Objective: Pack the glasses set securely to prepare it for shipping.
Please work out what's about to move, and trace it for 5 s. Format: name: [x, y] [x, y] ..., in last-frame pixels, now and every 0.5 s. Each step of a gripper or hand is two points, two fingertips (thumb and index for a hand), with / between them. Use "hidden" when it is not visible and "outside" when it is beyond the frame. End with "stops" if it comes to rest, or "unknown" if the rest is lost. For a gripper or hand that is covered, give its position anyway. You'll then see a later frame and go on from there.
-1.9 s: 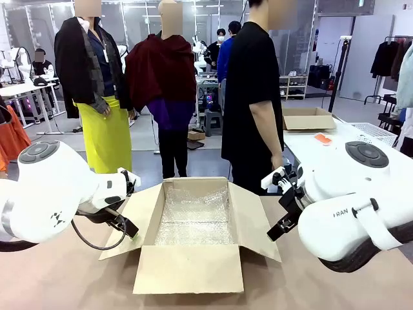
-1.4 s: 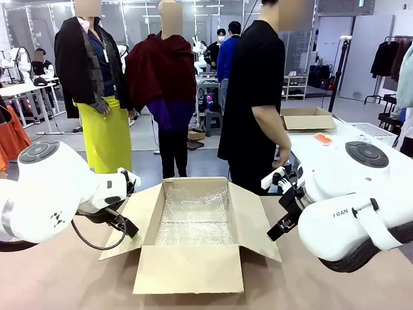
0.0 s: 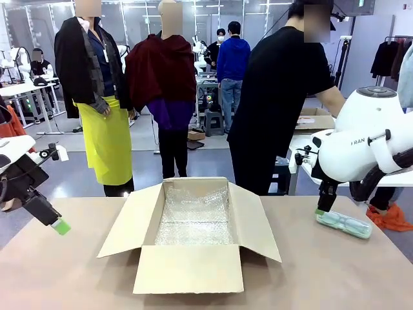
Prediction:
green glasses case: [344, 223] [344, 223] [344, 223] [344, 223] [344, 223] [344, 223] [345, 223] [345, 222] [345, 202] [323, 188] [271, 195]
pink glasses case: hidden hidden [301, 120] [301, 114] [301, 106] [295, 105] hidden hidden hidden hidden hidden
hand on the left: outside [336, 106]/[337, 112] [309, 110]/[306, 116] [309, 103]/[306, 110] [314, 97]/[310, 105] [303, 103]/[301, 110] [298, 106]/[296, 113] [293, 109]/[291, 116] [292, 115]/[289, 123] [292, 120]/[288, 128] outside
hand on the right: outside [297, 118]/[298, 123] [289, 118]/[289, 123] [288, 114]/[291, 120] [291, 111]/[297, 115] [284, 109]/[288, 114] [284, 111]/[287, 115] [285, 112]/[287, 117] outside outside outside
robot's left gripper: [66, 232]/[59, 220] [67, 223]/[70, 203] [62, 214]/[75, 190] stops
robot's right gripper: [322, 192]/[318, 213] [347, 196]/[343, 217] [361, 201]/[353, 217] [352, 209]/[347, 225] [348, 211]/[343, 226] [345, 216]/[341, 230] [344, 220]/[342, 229] [346, 220]/[343, 229] [344, 200]/[343, 209] [325, 177]/[329, 186] [249, 181]/[252, 192]

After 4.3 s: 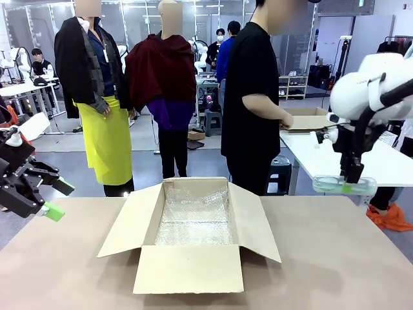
green glasses case: [345, 186] [292, 192] [239, 198] [197, 205] [195, 212] [194, 217] stops
pink glasses case: hidden hidden hidden hidden hidden hidden [325, 181] [321, 210] [321, 218] [323, 218] [325, 219]
hand on the left: [292, 120]/[288, 128] outside outside outside outside outside [315, 170]/[314, 187] [314, 195]/[305, 210] [308, 193]/[299, 207] [301, 182]/[294, 194] [294, 171]/[289, 182]
robot's right gripper: [343, 183]/[345, 193] [281, 176]/[285, 186] [215, 190]/[215, 201] [196, 203]/[195, 214] [194, 206]/[194, 222] [195, 202]/[195, 218] [196, 204]/[195, 219] [196, 204]/[195, 219] [196, 199]/[195, 215] [218, 176]/[211, 192] [264, 173]/[250, 187]

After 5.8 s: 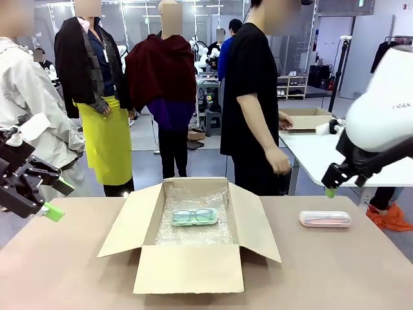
pink glasses case: [325, 219] [325, 219] [325, 219] [325, 219] [325, 219] [325, 219] [325, 219] [325, 219] [325, 219] [325, 215] [320, 198]
hand on the left: [290, 165]/[286, 174] [326, 168]/[326, 179] [333, 169]/[329, 177] [328, 158]/[323, 166] [322, 145]/[319, 154] outside outside outside outside outside outside
hand on the right: [288, 125]/[293, 124] outside [304, 141]/[309, 145] outside outside outside [314, 129]/[321, 130] outside outside outside outside
robot's right gripper: [357, 188]/[329, 195] [368, 202]/[338, 204] [367, 201]/[337, 204] [342, 194]/[321, 203] [327, 194]/[324, 210] [324, 200]/[332, 217] [323, 207]/[330, 224] [320, 212]/[327, 228] [322, 218]/[326, 230] [321, 217]/[325, 228] [325, 193]/[327, 202]

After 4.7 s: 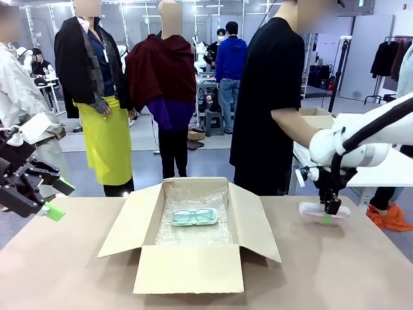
pink glasses case: [325, 212] [316, 188] [282, 177] [233, 187] [203, 211] [192, 224] [193, 231] [195, 238] stops
open brown cardboard box: [306, 119] [306, 119] [302, 120] [298, 119] [308, 131] [313, 137] [316, 137] stops
hand on the left: outside [327, 160]/[328, 168] [335, 145]/[332, 152] [351, 119]/[345, 125] outside outside outside [334, 66]/[336, 71] outside outside outside
robot's right gripper: [321, 214]/[325, 224] [323, 183]/[325, 191] [285, 177]/[285, 185] [231, 188]/[229, 197] [199, 212]/[195, 223] [193, 229]/[189, 241] [198, 229]/[192, 246] [199, 223]/[193, 241] [199, 226]/[193, 243] [199, 226]/[193, 243] [200, 212]/[193, 228]

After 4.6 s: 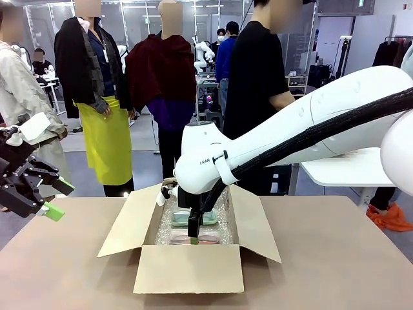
hand on the left: outside outside outside outside [312, 132]/[317, 136] [313, 129]/[315, 139] [317, 131]/[320, 140] [320, 132]/[326, 141] [322, 133]/[329, 141] stops
robot's left gripper: [62, 217]/[73, 193] [62, 217]/[73, 193] [62, 217]/[73, 193] [62, 217]/[73, 193] [72, 206]/[79, 190] [98, 185]/[92, 187] [95, 192]/[89, 204] [101, 204]/[96, 222] [109, 208]/[105, 230] [119, 212]/[117, 235] [123, 211]/[124, 228]
robot's right gripper: [199, 226]/[193, 243] [203, 202]/[195, 218] [256, 179]/[239, 191] [325, 193]/[302, 200] [351, 190]/[326, 192] stops

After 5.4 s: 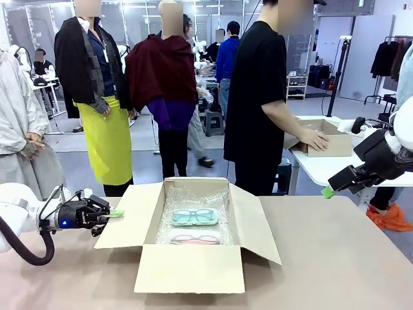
green glasses case: [195, 217] [191, 217] [168, 216] [134, 216] [110, 215] [91, 217] [75, 222] stops
pink glasses case: [196, 238] [191, 238] [165, 237] [127, 238] [101, 237] [79, 239] [61, 243] stops
open cardboard box lined with bubble wrap: [193, 231] [188, 231] [160, 231] [122, 230] [96, 230] [77, 232] [62, 236] stops
open brown cardboard box: [318, 138] [318, 138] [318, 138] [318, 138] [318, 138] [318, 138] [318, 138] [318, 138] [318, 138] [310, 142] [303, 145]
hand on the left: [322, 133]/[329, 141] [322, 133]/[329, 141] [322, 133]/[329, 141] [322, 133]/[329, 141] [322, 133]/[329, 141] [322, 133]/[329, 141] [322, 133]/[329, 141] [322, 133]/[329, 141] [321, 133]/[328, 141] [305, 137]/[312, 147] [288, 139]/[296, 151]
hand on the right: [296, 120]/[301, 119] [296, 120]/[301, 119] [296, 120]/[301, 119] [296, 120]/[301, 119] [296, 120]/[301, 119] [296, 120]/[301, 119] [296, 120]/[301, 119] [296, 120]/[301, 119] [294, 120]/[299, 119] [290, 124]/[296, 123] [290, 130]/[297, 125]
robot's left gripper: [124, 216]/[125, 218] [123, 215]/[124, 215] [99, 208]/[99, 209] [56, 204]/[56, 204] [26, 207]/[26, 207] outside outside outside outside outside outside

